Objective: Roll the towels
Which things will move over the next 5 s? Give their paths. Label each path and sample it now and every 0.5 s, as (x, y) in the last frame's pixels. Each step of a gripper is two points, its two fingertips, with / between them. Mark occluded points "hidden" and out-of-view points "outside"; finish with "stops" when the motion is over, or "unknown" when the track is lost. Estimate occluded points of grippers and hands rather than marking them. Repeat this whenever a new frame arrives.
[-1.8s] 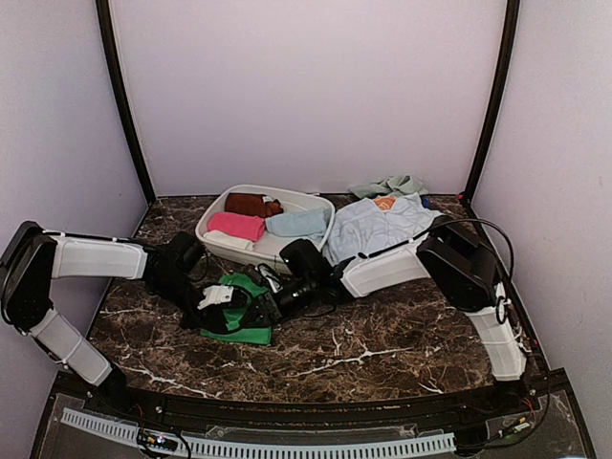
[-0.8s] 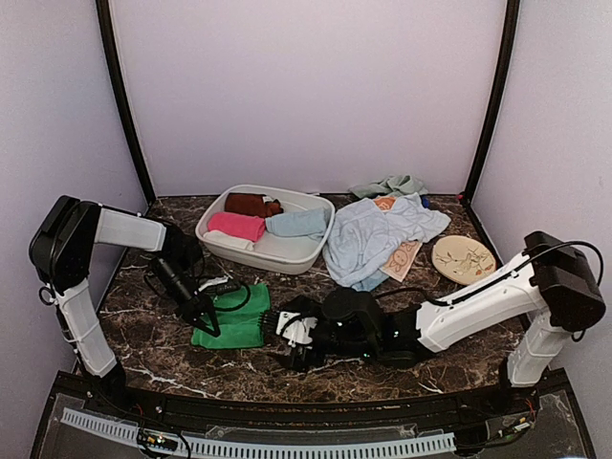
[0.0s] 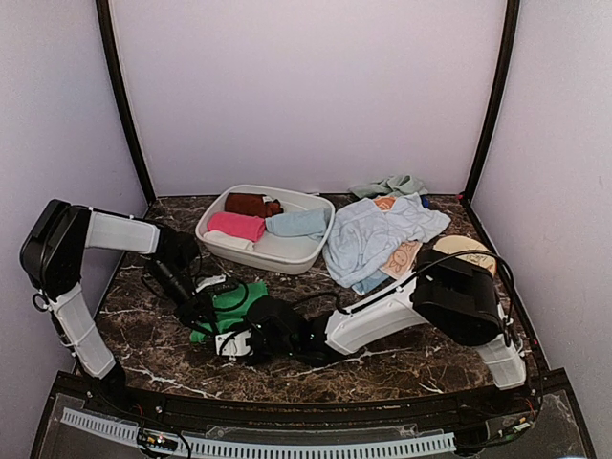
robot's left gripper: (217, 327)/(216, 335) (199, 296)/(197, 317) (210, 305)/(205, 329) (223, 309)/(219, 325) (225, 316)/(225, 320) (227, 326)/(226, 329) (229, 327)/(228, 329) (226, 329)/(225, 331) (219, 330)/(216, 342) (194, 308)/(195, 326) (195, 299)/(193, 320)
robot's right gripper: (227, 343)/(227, 332) (229, 332)/(229, 331) (228, 319)/(229, 319) (227, 319)/(229, 317) (250, 318)/(266, 299) (286, 271)/(316, 249) (257, 345)/(265, 302) (233, 350)/(231, 322) (225, 340)/(225, 337) (227, 337)/(227, 335) (232, 328)/(233, 327)

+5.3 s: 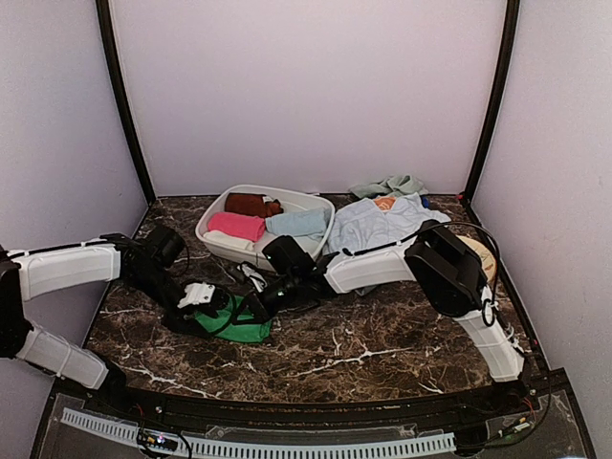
green towel: (233, 319) (236, 319) (237, 319) (240, 318) (240, 316) (238, 319) (236, 318) (233, 317) (231, 314) (232, 310) (233, 304)
robot's left gripper: (216, 316)/(209, 337) (225, 315)/(219, 336) (227, 312)/(220, 334) (231, 314)/(229, 326) (231, 319)/(229, 326) (230, 320)/(227, 328) (230, 320)/(227, 327) (227, 314)/(222, 331) (193, 297)/(191, 321) (200, 293)/(196, 317) (177, 283)/(177, 304)
robot's right gripper: (236, 323)/(238, 323) (239, 320)/(240, 320) (238, 321)/(239, 320) (252, 312)/(263, 308) (315, 277)/(344, 256) (275, 330)/(288, 289) (232, 344)/(231, 313) (234, 333)/(234, 313) (234, 328)/(236, 307) (233, 325)/(237, 304) (235, 318)/(238, 305)

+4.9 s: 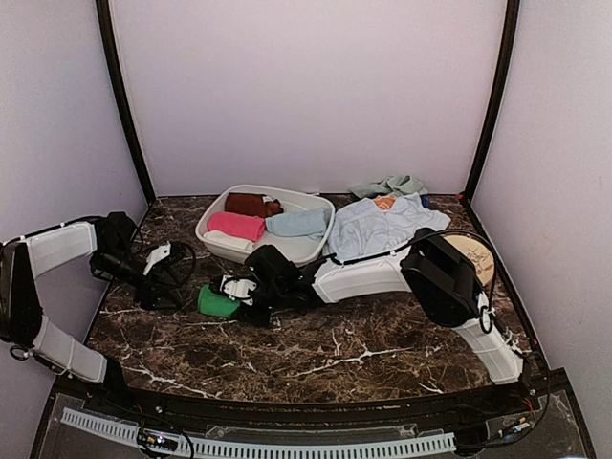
green towel: (232, 304) (242, 292) (267, 234) (288, 188) (287, 229) (286, 237) (289, 233) (288, 233) (292, 238) stops
robot's left gripper: (182, 285)/(181, 306) (162, 280)/(166, 298) (145, 254)/(159, 276) (149, 256)/(162, 272) (149, 256)/(162, 272) (148, 257)/(161, 273) (149, 258)/(161, 274) (142, 252)/(159, 271) (128, 241)/(150, 261) (129, 241)/(151, 259) (133, 244)/(155, 258)
robot's right gripper: (234, 320)/(238, 304) (248, 308)/(250, 303) (265, 227)/(269, 222) (295, 177)/(299, 171) (290, 234)/(292, 227) (290, 246)/(292, 240) (295, 238)/(297, 229) (296, 242)/(307, 210) (307, 220)/(324, 188) (351, 194)/(381, 171) (405, 187)/(441, 184)

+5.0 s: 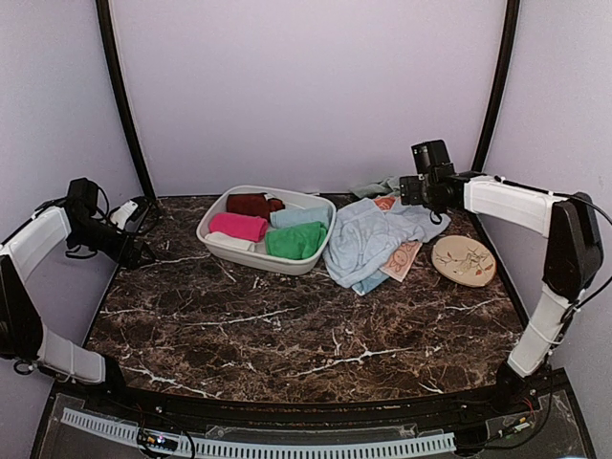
large pale blue towel: (377, 233) (377, 233) (377, 233) (376, 234) (376, 234) (383, 220) (365, 204) (307, 244) (318, 303) (361, 328) (363, 330)
robot's left gripper: (133, 244)/(155, 258) (137, 249)/(158, 261) (137, 249)/(158, 261) (136, 248)/(157, 262) (136, 248)/(157, 262) (139, 249)/(159, 262) (143, 247)/(161, 260) (147, 230)/(160, 241) (185, 253)/(193, 274) (246, 286)/(246, 314) (294, 305)/(290, 331)
robot's right gripper: (408, 188)/(444, 186) (401, 199)/(425, 202) (382, 224)/(389, 225) (374, 209)/(389, 211) (360, 243)/(361, 243) (376, 182)/(376, 182) (349, 151)/(350, 151) (262, 166)/(262, 166) (385, 259)/(388, 258) (393, 287)/(417, 284) (372, 319)/(394, 319)

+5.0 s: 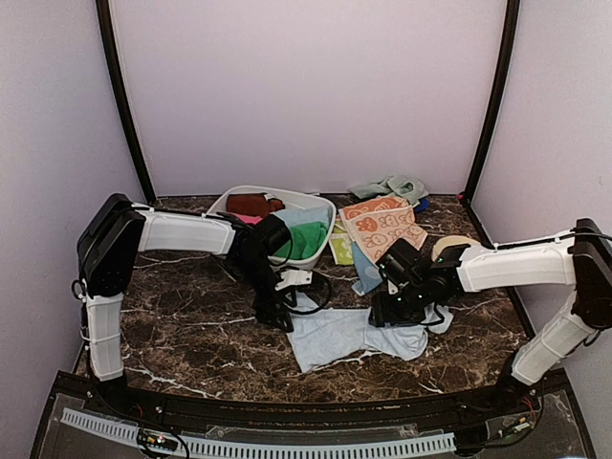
large pale blue towel: (363, 330) (360, 327) (282, 302) (277, 311) (279, 314) (280, 315) (280, 312) (279, 315) (283, 312) (287, 317) (283, 331)
robot's left gripper: (295, 305)/(290, 330) (289, 308)/(289, 309) (191, 278)/(192, 279) (182, 293)/(183, 294) (184, 293)/(184, 294) (182, 280)/(182, 281) (179, 260)/(180, 261) (176, 264)/(176, 265) (174, 264)/(174, 265) (159, 258)/(163, 268) (162, 293)/(168, 315)
robot's right gripper: (371, 320)/(392, 319) (382, 310)/(382, 310) (366, 287)/(367, 287) (398, 296)/(415, 293) (352, 297)/(372, 293) (370, 291)/(370, 291) (382, 370)/(398, 363) (343, 291)/(362, 290) (346, 292)/(347, 292) (379, 277)/(379, 277) (393, 323)/(393, 323)

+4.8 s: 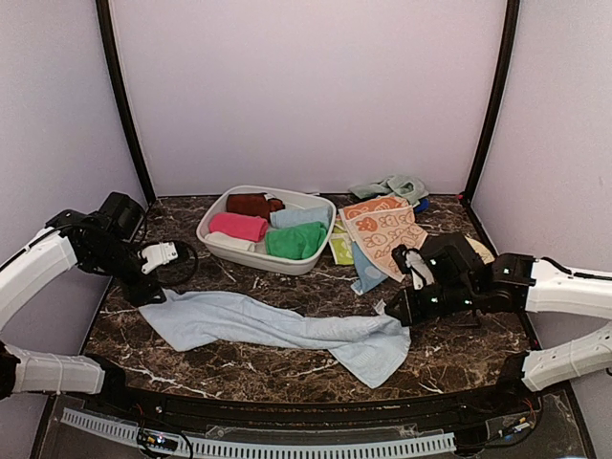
large pale blue towel: (282, 331) (284, 331) (284, 331) (282, 321) (274, 305) (260, 301) (246, 297) (237, 295) (237, 297) stops
robot's left gripper: (157, 278)/(164, 300) (157, 281)/(165, 298) (153, 283)/(163, 294) (160, 287)/(161, 288) (146, 225)/(147, 225) (131, 202)/(132, 203) (134, 206)/(135, 207) (134, 207)/(135, 208) (134, 216)/(135, 216) (133, 214)/(134, 215) (134, 219)/(135, 220)
robot's right gripper: (386, 309)/(387, 309) (395, 311)/(395, 311) (390, 311)/(390, 311) (390, 303)/(390, 303) (404, 254)/(405, 254) (410, 275)/(415, 274) (379, 285)/(399, 283) (359, 310)/(375, 307) (348, 325)/(349, 325) (354, 323)/(370, 318) (344, 320)/(362, 316)

